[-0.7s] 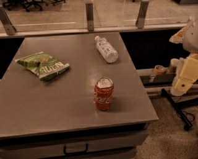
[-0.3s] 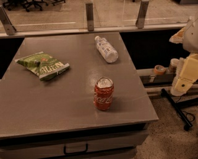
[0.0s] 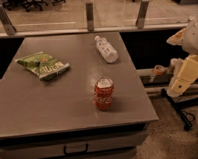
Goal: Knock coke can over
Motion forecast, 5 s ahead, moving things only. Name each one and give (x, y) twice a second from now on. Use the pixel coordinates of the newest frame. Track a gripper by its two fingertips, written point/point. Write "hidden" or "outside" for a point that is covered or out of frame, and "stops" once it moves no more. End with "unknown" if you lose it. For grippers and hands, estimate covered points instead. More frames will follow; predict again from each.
red coke can: (104, 94) (104, 94) (104, 94) (104, 94) (104, 94) (104, 94) (104, 94) (102, 94) (100, 94) (91, 87) (84, 82)
robot gripper: (171, 95)/(167, 41) (157, 104)/(159, 53) (143, 110)/(146, 59) (129, 113)/(132, 61) (114, 116)/(117, 64) (108, 116)/(112, 68) (102, 116)/(107, 71) (97, 110)/(102, 77) (92, 104)/(97, 84) (85, 97)/(89, 78) (80, 93)/(82, 74)

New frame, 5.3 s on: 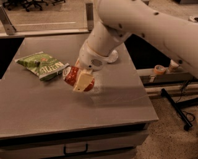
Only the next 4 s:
red coke can: (79, 79) (77, 77) (78, 76) (78, 78) (78, 85) (77, 93) (80, 105) (79, 101) (76, 93)
robot gripper: (76, 91)/(78, 71) (77, 90)/(78, 70) (79, 89)/(78, 69) (81, 89)/(79, 68) (82, 94)/(80, 66) (83, 99)/(80, 64) (85, 100)/(84, 62) (88, 99)/(90, 61) (94, 94)/(98, 56)

